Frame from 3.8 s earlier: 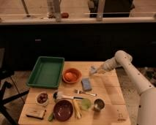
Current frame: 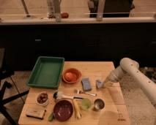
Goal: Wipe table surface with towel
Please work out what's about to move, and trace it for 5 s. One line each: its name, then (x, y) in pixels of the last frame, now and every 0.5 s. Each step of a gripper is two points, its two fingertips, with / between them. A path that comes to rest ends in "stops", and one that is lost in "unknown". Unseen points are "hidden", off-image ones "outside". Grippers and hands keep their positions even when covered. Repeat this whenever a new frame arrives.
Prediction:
small blue-gray towel: (99, 84) (100, 85) (101, 85) (102, 85) (103, 82) (104, 82) (105, 83) (105, 84) (101, 82) (100, 83) (101, 85)
robot's right gripper: (104, 85)/(104, 84) (104, 86)/(104, 85) (105, 86)/(105, 85) (106, 86)/(106, 85) (107, 83)/(107, 82) (102, 83)/(102, 82) (106, 85)/(106, 85) (110, 85)/(110, 84) (105, 82)/(105, 81) (104, 83)/(103, 83) (105, 86)/(105, 85)

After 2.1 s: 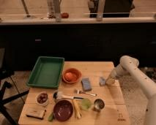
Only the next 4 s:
small blue-gray towel: (103, 81) (104, 83) (105, 84) (104, 83) (100, 82) (100, 83) (102, 85) (104, 84) (104, 83)
robot's right gripper: (106, 82)/(106, 82) (102, 83)/(102, 83) (108, 86)/(108, 85) (110, 85)/(110, 84) (104, 82)/(104, 81) (104, 84)/(104, 83) (106, 86)/(106, 85) (110, 85)/(110, 85) (109, 83)/(109, 83)

